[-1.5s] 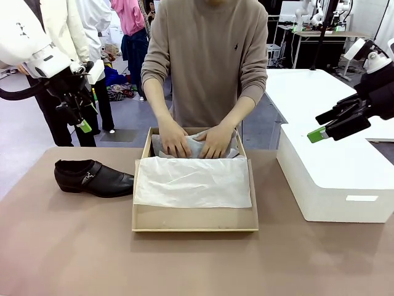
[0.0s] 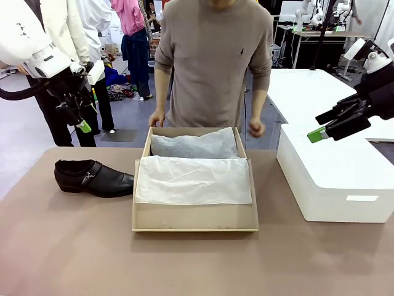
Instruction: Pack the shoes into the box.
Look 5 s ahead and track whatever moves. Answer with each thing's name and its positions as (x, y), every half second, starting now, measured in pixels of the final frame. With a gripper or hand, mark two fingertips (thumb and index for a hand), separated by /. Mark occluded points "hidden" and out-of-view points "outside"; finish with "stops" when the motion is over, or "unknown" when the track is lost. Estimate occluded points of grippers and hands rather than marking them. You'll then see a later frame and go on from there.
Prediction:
hand on the left: (160, 128)/(155, 129) (164, 129)/(160, 132) (166, 130)/(164, 133) outside outside outside outside outside outside outside outside
hand on the right: (251, 126)/(254, 133) (243, 129)/(245, 134) (239, 130)/(239, 134) outside outside outside outside outside outside outside outside
robot's left gripper: (88, 132)/(95, 116) (75, 137)/(84, 122) (65, 155)/(75, 140) (66, 162)/(76, 147) (67, 161)/(76, 146) (73, 159)/(82, 145) (77, 159)/(86, 147) (79, 164)/(87, 152) (80, 169)/(88, 158) (79, 174)/(88, 162) (80, 174)/(87, 166)

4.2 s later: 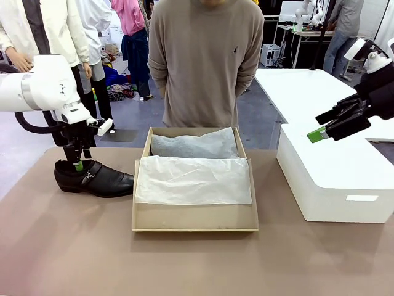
black leather shoe with buckle: (92, 179) (93, 178) (93, 178) (90, 172) (86, 162) (81, 152) (84, 144) (89, 136) (91, 134) (102, 119) (116, 122)
robot's left gripper: (80, 171)/(89, 160) (79, 174)/(88, 163) (81, 174)/(86, 169) (82, 172)/(83, 172) (75, 165)/(75, 164) (63, 149)/(63, 148) (70, 136)/(69, 135) (71, 135)/(71, 135) (74, 133)/(73, 133) (89, 121)/(88, 121) (105, 125)/(104, 125)

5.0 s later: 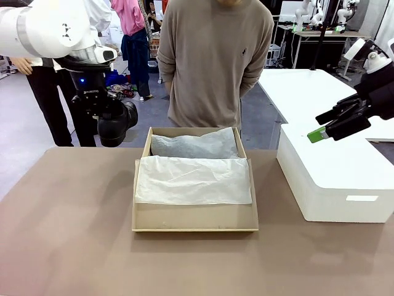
black leather shoe with buckle: (116, 122) (115, 122) (123, 119) (143, 114) (151, 114) (154, 113) (174, 114) (188, 117) (190, 118) (193, 122) (194, 130)
robot's left gripper: (105, 125)/(104, 125) (103, 126)/(101, 126) (111, 122)/(110, 122) (136, 115)/(135, 116) (148, 116)/(146, 116) (148, 117)/(147, 117) (177, 117)/(176, 118) (201, 122)/(201, 123) (202, 124)/(201, 124) (206, 127)/(206, 128) (210, 137)/(210, 138)

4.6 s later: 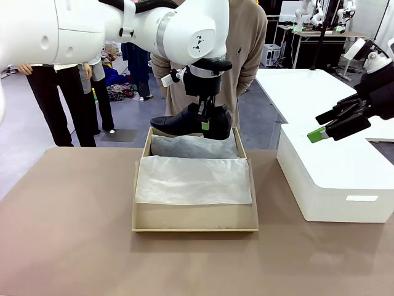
black leather shoe with buckle: (193, 123) (194, 132) (194, 141) (194, 144) (194, 146) (194, 149) (193, 150) (193, 150) (192, 151) (191, 159) (191, 162)
white tissue paper sheet: (193, 181) (193, 181) (193, 181) (193, 181) (193, 181) (193, 181) (193, 181) (193, 181) (193, 178) (194, 165) (194, 159)
robot's left gripper: (207, 128)/(207, 129) (210, 139)/(210, 140) (212, 148)/(212, 148) (212, 148)/(212, 149) (214, 151)/(214, 152) (213, 155)/(213, 156) (213, 158)/(213, 159) (212, 158)/(212, 158) (213, 157)/(212, 157) (213, 145)/(212, 153) (211, 124)/(207, 139)

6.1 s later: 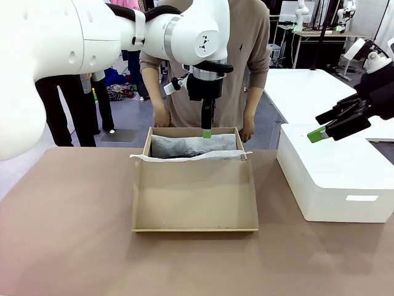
black leather shoe with buckle: (191, 162) (191, 162) (191, 162) (191, 162) (191, 159) (192, 155) (192, 151) (192, 154) hidden hidden hidden
hand on the left: (168, 127)/(163, 130) (174, 125)/(169, 130) (184, 113)/(181, 118) (187, 134)/(191, 144) (185, 140)/(185, 154) (182, 143)/(184, 157) (179, 144)/(183, 157) (177, 147)/(182, 158) (176, 147)/(177, 155) (177, 143)/(173, 149) (169, 130)/(167, 136)
hand on the right: (241, 137)/(244, 141) (241, 138)/(243, 144) (231, 120)/(233, 127) (215, 139)/(213, 150) (214, 143)/(213, 152) (210, 142)/(211, 153) (205, 141)/(210, 155) (207, 143)/(208, 155) (210, 144)/(211, 154) (218, 139)/(219, 147) (227, 129)/(228, 133)
robot's left gripper: (211, 124)/(208, 138) (215, 123)/(203, 136) (194, 120)/(165, 126) (171, 135)/(141, 131) (173, 135)/(142, 132) (164, 134)/(137, 128) (113, 133)/(100, 121) (85, 126)/(85, 110) (102, 121)/(99, 107) (99, 121)/(97, 107) (97, 122)/(95, 107)

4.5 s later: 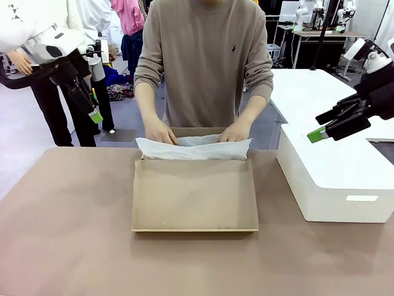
white tissue paper sheet: (193, 152) (193, 151) (193, 146) (193, 142) (194, 147) (195, 150) (194, 149) stops
hand on the left: (177, 143)/(173, 149) (169, 130)/(167, 136) (169, 129)/(172, 138) (173, 121)/(176, 129) (175, 126)/(175, 138) (177, 129)/(175, 143) (181, 128)/(177, 142) (185, 127)/(179, 140) (174, 102)/(170, 109) (167, 122)/(163, 127) outside
hand on the right: (218, 139)/(219, 147) (227, 129)/(228, 133) (227, 128)/(224, 136) (221, 122)/(218, 129) (218, 128)/(216, 137) (213, 133)/(213, 142) (207, 134)/(210, 142) (200, 136)/(207, 142) (224, 121)/(229, 126) (241, 140)/(244, 144) outside
robot's left gripper: (99, 121)/(97, 107) (97, 122)/(95, 107) (78, 128)/(81, 112) (76, 129)/(80, 114) (76, 129)/(80, 114) (76, 129)/(80, 114) (76, 129)/(80, 114) (76, 129)/(81, 114) (80, 125)/(82, 116) (81, 121)/(81, 121) (81, 120)/(81, 120)

